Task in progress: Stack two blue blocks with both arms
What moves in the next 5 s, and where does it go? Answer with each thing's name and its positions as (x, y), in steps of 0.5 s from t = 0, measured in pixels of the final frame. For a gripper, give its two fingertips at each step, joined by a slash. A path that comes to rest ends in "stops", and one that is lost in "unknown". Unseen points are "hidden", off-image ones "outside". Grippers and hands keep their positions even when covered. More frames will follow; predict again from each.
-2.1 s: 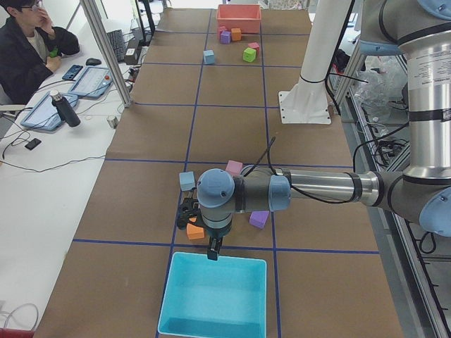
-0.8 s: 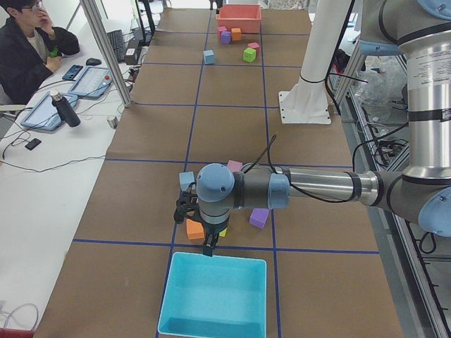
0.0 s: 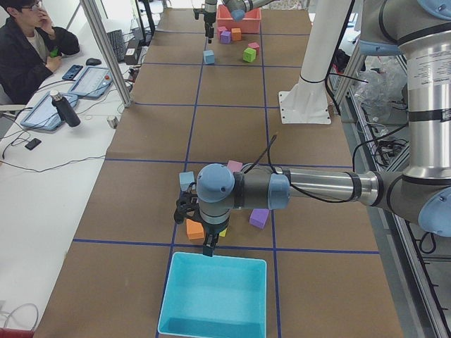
light blue block: (209, 57) (209, 57) (209, 57) (208, 57) (206, 57) (204, 56) (207, 69) (213, 83) (219, 96) (220, 99) (220, 100)
robot's right gripper: (209, 43)/(206, 37) (209, 52)/(206, 45) (207, 56)/(205, 49) (210, 61)/(207, 53) (210, 63)/(208, 58) (206, 62)/(204, 57) (207, 75)/(207, 69) (214, 93)/(216, 87) (219, 104)/(221, 97) (220, 105)/(221, 99) (220, 108)/(221, 100)

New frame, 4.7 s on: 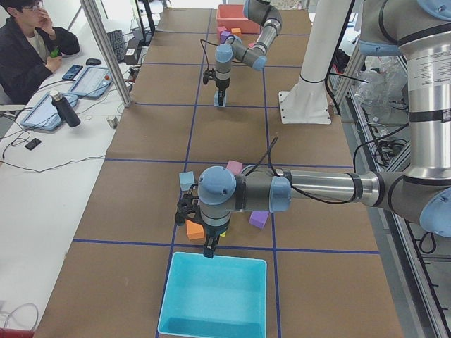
robot's left gripper: (211, 252)/(219, 225) (211, 251)/(219, 225) (210, 250)/(218, 224) (197, 241)/(207, 216) (156, 204)/(175, 185) (153, 175)/(168, 156) (171, 176)/(180, 158) (176, 182)/(181, 164) (180, 181)/(183, 165) (183, 185)/(185, 169) (187, 189)/(189, 173)
robot's right gripper: (220, 106)/(221, 99) (220, 108)/(221, 101) (216, 99)/(218, 88) (202, 64)/(204, 55) (196, 29)/(196, 21) (206, 6)/outside outside outside stops

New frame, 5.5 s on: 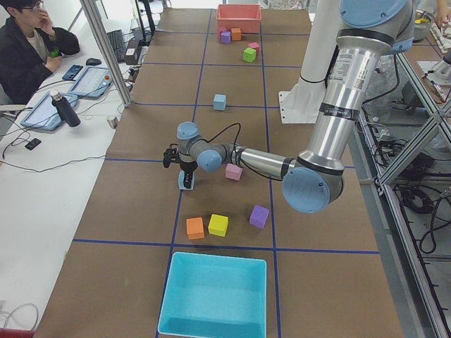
light blue block: (186, 180) (187, 153) (195, 131) (206, 110) (214, 95) (216, 94) (218, 94) stops
robot's left gripper: (188, 188)/(190, 178) (190, 167)/(192, 158) (196, 123)/(198, 115) (209, 104)/(211, 97) (217, 101)/(220, 95) (220, 99)/(222, 93) (220, 100)/(222, 94) (220, 99)/(221, 94) (220, 100)/(222, 94) (221, 100)/(223, 94) (220, 99)/(224, 90)

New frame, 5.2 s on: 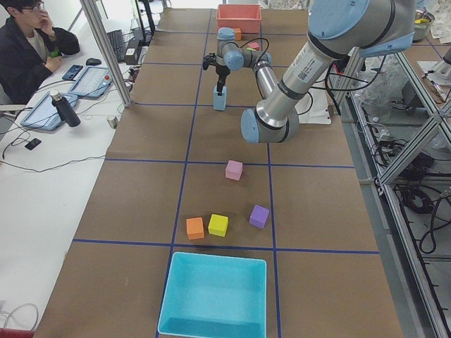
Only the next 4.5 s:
robot's left gripper: (220, 96)/(223, 86) (213, 90)/(217, 78) (191, 114)/(200, 102) (174, 174)/(186, 157) (190, 233)/(197, 210) (208, 249)/(212, 224) (213, 247)/(215, 221) stops

